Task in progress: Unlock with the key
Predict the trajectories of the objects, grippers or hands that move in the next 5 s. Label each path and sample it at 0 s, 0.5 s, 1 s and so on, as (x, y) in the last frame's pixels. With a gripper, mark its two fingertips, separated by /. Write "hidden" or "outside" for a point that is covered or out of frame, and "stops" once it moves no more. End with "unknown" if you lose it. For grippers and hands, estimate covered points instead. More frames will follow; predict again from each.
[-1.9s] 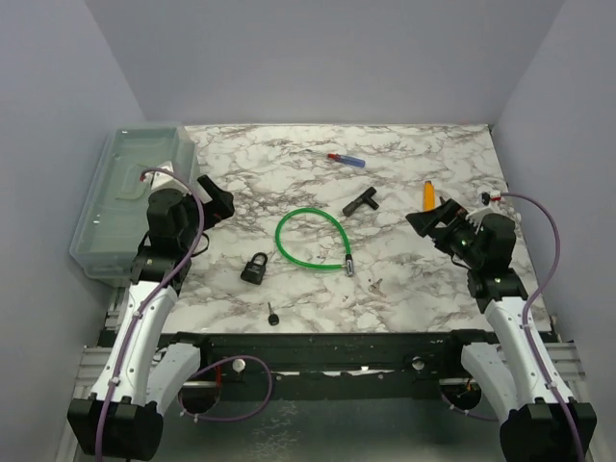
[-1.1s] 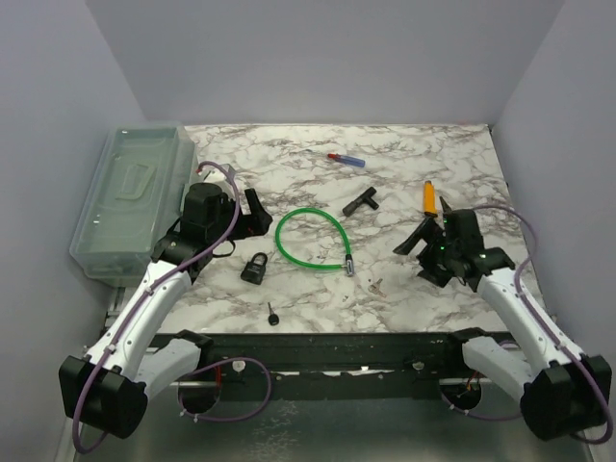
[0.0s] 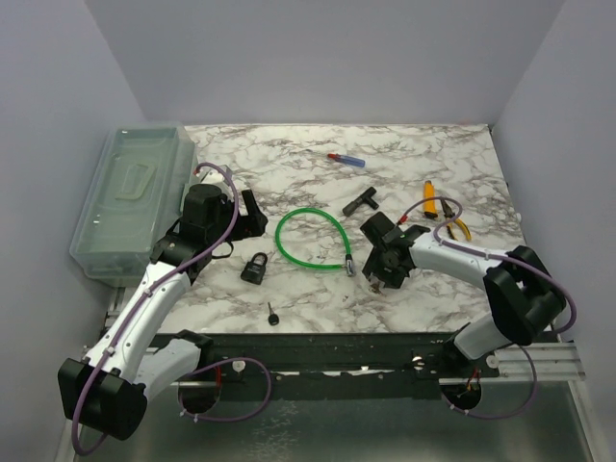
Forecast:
small silver keys on a ring: (375, 287) (375, 288) (375, 289) (375, 289) (374, 289) (374, 289) (374, 289) (369, 288) (365, 287) stops
robot's right gripper: (369, 276)/(386, 285) (368, 280)/(379, 285) (374, 283)/(376, 284) (375, 279)/(376, 280) (373, 274)/(373, 274) (367, 278)/(386, 284) (368, 281)/(380, 284) (369, 281)/(369, 281) (366, 278)/(366, 278) (364, 278)/(365, 278) (355, 276)/(360, 277)

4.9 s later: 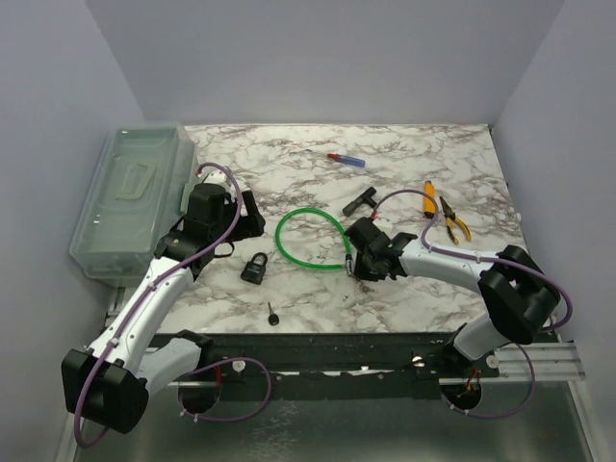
small silver keys on a ring: (363, 286) (362, 286) (362, 287) (362, 288) (360, 290) (358, 291) (354, 292) (338, 282) (318, 262) (308, 262) (305, 263)
robot's left gripper: (234, 224)/(263, 220) (234, 224)/(263, 220) (234, 224)/(263, 220) (234, 224)/(263, 220) (234, 225)/(264, 221) (235, 225)/(264, 221) (236, 226)/(266, 222) (279, 227)/(297, 234) (301, 243)/(308, 252) (302, 245)/(306, 252) (301, 243)/(304, 248)
robot's right gripper: (357, 276)/(360, 276) (351, 275)/(368, 277) (350, 282)/(360, 281) (350, 284)/(363, 282) (353, 286)/(360, 284) (354, 284)/(354, 284) (354, 290)/(354, 290) (340, 274)/(340, 274) (318, 252)/(318, 252) (305, 251)/(305, 251) (304, 255)/(304, 255)

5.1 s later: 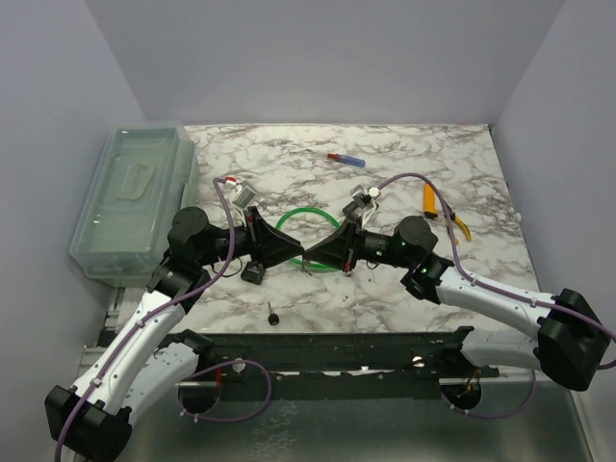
small silver keys on a ring: (305, 262) (305, 261) (302, 260) (299, 257) (296, 255) (294, 254) (294, 254) (310, 257) (347, 269) (384, 233) (390, 265)
robot's left gripper: (301, 243)/(304, 248) (302, 243)/(304, 247) (303, 243)/(303, 244) (298, 240)/(298, 240) (295, 237)/(295, 238) (294, 236)/(294, 236) (293, 235)/(293, 235) (284, 228)/(300, 241) (291, 234)/(310, 239) (320, 238)/(342, 240) (334, 249)/(355, 250)
robot's right gripper: (304, 255)/(304, 255) (303, 252)/(303, 252) (301, 252)/(301, 252) (298, 253)/(299, 249) (295, 255)/(296, 250) (294, 254)/(295, 252) (293, 253)/(293, 253) (311, 254)/(311, 254) (349, 266)/(349, 266) (384, 234)/(384, 234) (390, 267)/(390, 267)

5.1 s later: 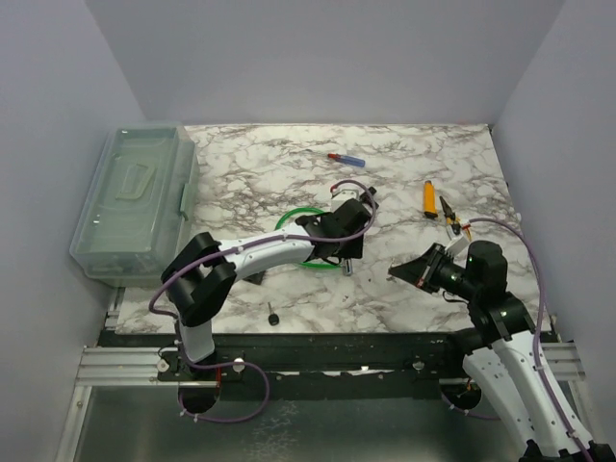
green cable lock: (313, 240) (313, 240) (314, 236) (316, 226) (303, 210) (300, 213) stops
small silver keys on a ring: (391, 271) (394, 273) (395, 274) (393, 275) (381, 277) (361, 257) (345, 247) (336, 245) stops
robot's left gripper: (337, 248)/(357, 250) (340, 254)/(357, 257) (348, 258)/(350, 259) (346, 245)/(348, 245) (337, 220)/(339, 219) (334, 221)/(336, 220) stops
robot's right gripper: (392, 270)/(392, 270) (397, 272)/(397, 272) (397, 275)/(397, 275) (394, 276)/(394, 276) (382, 278)/(382, 278) (361, 260)/(361, 260) (343, 251)/(343, 251) (337, 249)/(337, 249) stops

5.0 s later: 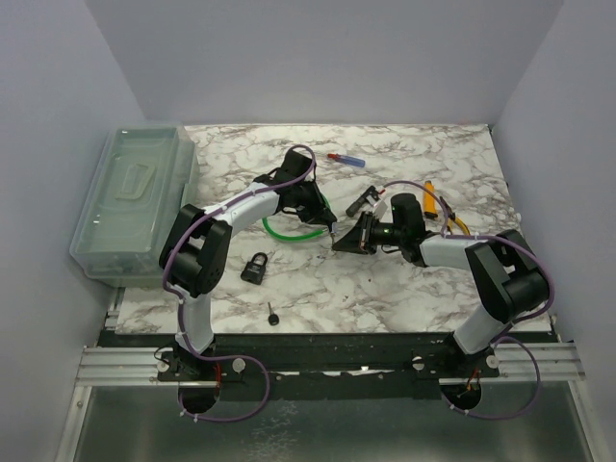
green cable lock: (298, 212) (298, 211) (298, 211) (298, 211) (298, 211) (299, 212) (300, 210) (303, 208) (304, 207) (306, 206) (308, 204)
small silver keys on a ring: (333, 243) (333, 243) (334, 244) (332, 243) (333, 243) (334, 243) (334, 242) (336, 239) (338, 237) (340, 235) (343, 233)
robot's left gripper: (331, 220)/(333, 218) (331, 218)/(333, 217) (331, 219)/(333, 217) (332, 219)/(334, 218) (332, 219)/(334, 218) (333, 220)/(335, 218) (334, 220)/(336, 218) (336, 217)/(338, 216) (337, 216)/(340, 214) (338, 214)/(340, 213) (340, 210)/(342, 209)
robot's right gripper: (334, 248)/(334, 248) (334, 248)/(334, 248) (335, 249)/(335, 249) (334, 246)/(334, 246) (335, 246)/(335, 246) (336, 245)/(336, 245) (336, 245)/(336, 245) (338, 242)/(338, 242) (340, 239)/(340, 239) (341, 237)/(341, 237) (345, 233)/(345, 233)

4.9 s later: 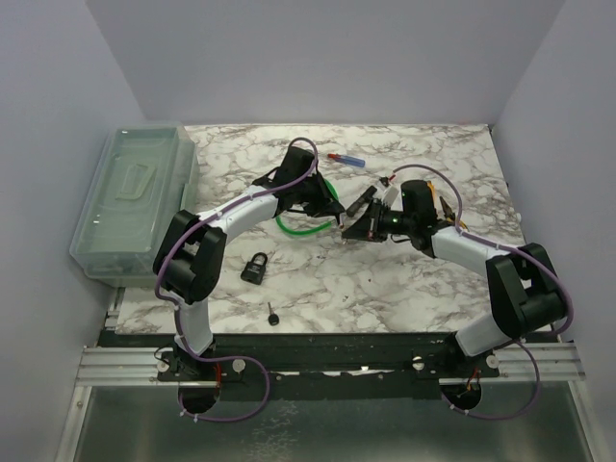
small silver keys on a ring: (343, 234) (344, 230) (346, 227) (345, 225) (343, 224) (340, 222) (337, 221) (338, 225) (339, 230) stops
robot's left gripper: (340, 211)/(342, 210) (340, 209)/(342, 208) (343, 203)/(345, 202) (341, 202)/(343, 200) (338, 201)/(340, 199) (335, 198)/(336, 196) (335, 199)/(337, 198) (338, 205)/(340, 204) (338, 210)/(339, 209) stops
robot's right gripper: (345, 234)/(345, 234) (346, 231)/(346, 231) (349, 225)/(349, 225) (347, 224)/(347, 224) (345, 223)/(345, 223) (340, 216)/(340, 216) (338, 216)/(344, 216) (340, 218)/(349, 219) (341, 218)/(347, 219) (339, 227)/(344, 228) (339, 232)/(342, 233)

